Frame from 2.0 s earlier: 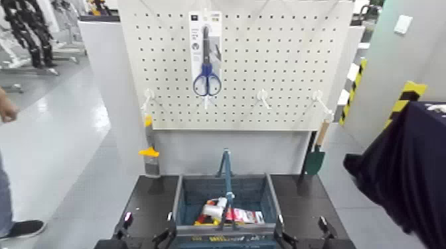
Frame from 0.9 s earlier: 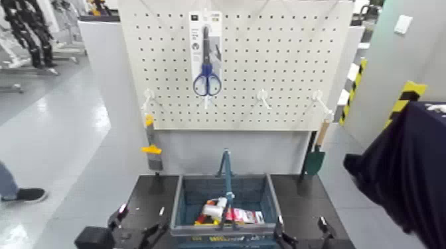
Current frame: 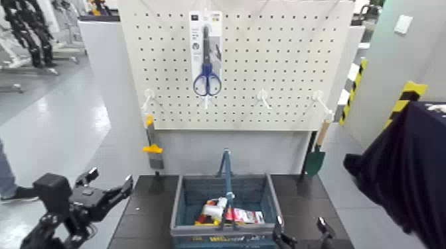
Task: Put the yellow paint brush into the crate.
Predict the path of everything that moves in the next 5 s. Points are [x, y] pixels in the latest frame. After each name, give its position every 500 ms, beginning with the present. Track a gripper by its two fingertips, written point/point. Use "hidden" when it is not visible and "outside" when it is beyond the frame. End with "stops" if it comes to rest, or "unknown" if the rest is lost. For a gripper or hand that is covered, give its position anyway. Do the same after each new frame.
yellow and grey paint brush: [153, 143] [152, 146] [153, 143] [152, 145] [153, 144] [153, 143] [153, 143] [154, 143] [156, 142] [158, 139] [160, 134]
robot's left gripper: [97, 173]/[131, 179] [97, 162]/[129, 169] [107, 149]/[135, 159] [119, 140]/[144, 151] [131, 134]/[153, 146] [138, 130]/[158, 142] [150, 132]/[160, 137] [154, 132]/[157, 133] [156, 132]/[159, 133] [156, 129]/[159, 130] [160, 123]/[163, 125]
robot's right gripper: [278, 223]/[319, 222] [278, 222]/[319, 222] [276, 222]/[316, 221] [274, 222]/[315, 221] stops

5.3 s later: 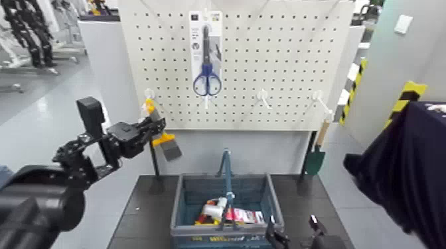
yellow and grey paint brush: [162, 131] [172, 135] [188, 153] [206, 180] [216, 197] [217, 206] [215, 215] stops
robot's left gripper: [160, 120]/[163, 121] [169, 119]/[172, 120] [181, 140]/[183, 140] [198, 169]/[201, 168] [211, 182]/[214, 181] [207, 184]/[219, 179] [185, 175]/[207, 169] [166, 160]/[195, 160] [140, 171]/[178, 174] [133, 194]/[174, 197] [126, 217]/[169, 219]

